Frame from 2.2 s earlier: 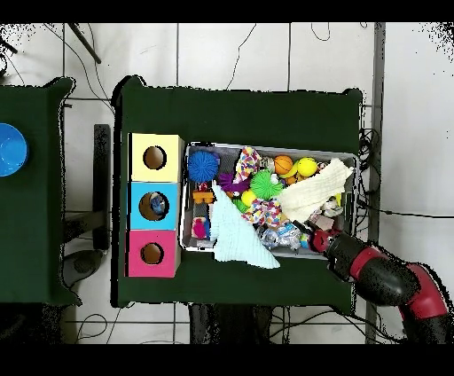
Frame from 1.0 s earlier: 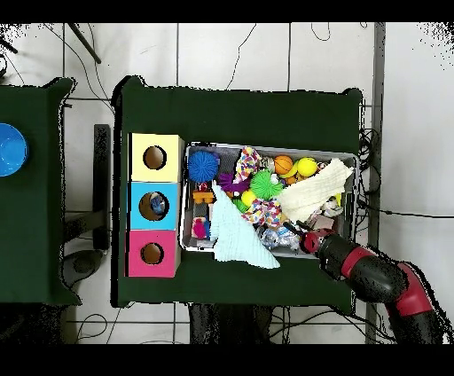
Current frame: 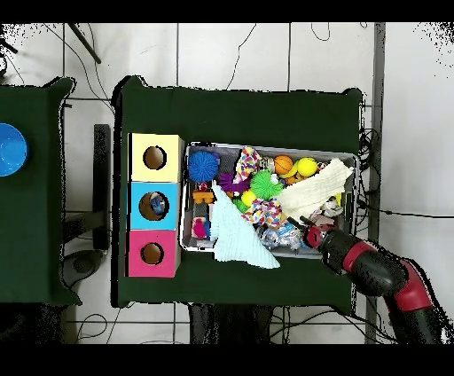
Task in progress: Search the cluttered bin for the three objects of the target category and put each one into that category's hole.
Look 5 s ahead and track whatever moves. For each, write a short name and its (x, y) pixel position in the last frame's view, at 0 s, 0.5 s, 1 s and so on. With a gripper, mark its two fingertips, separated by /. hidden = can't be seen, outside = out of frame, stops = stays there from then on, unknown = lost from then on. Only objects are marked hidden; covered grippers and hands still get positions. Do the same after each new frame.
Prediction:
gripper: (292, 218)/(301, 216) (290, 218)/(299, 216) (287, 218)/(296, 216) (290, 222)/(300, 220) (294, 227)/(305, 225) (301, 232)/(312, 230) (302, 235)/(314, 233) (302, 235)/(313, 233) (301, 234)/(311, 233) (298, 233)/(307, 233) (274, 243)/(281, 242)

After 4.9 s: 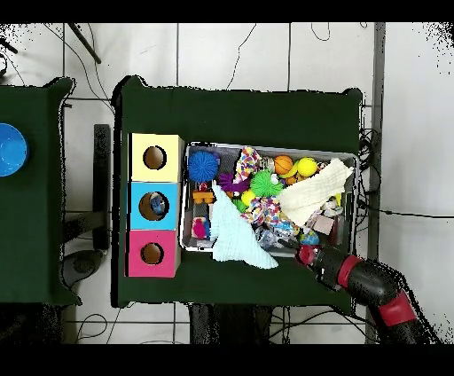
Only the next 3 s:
gripper: (281, 240)/(288, 240) (265, 246)/(271, 244) (265, 246)/(270, 244) (273, 242)/(273, 242) (287, 245)/(287, 245) (320, 243)/(320, 243) (306, 224)/(306, 224)

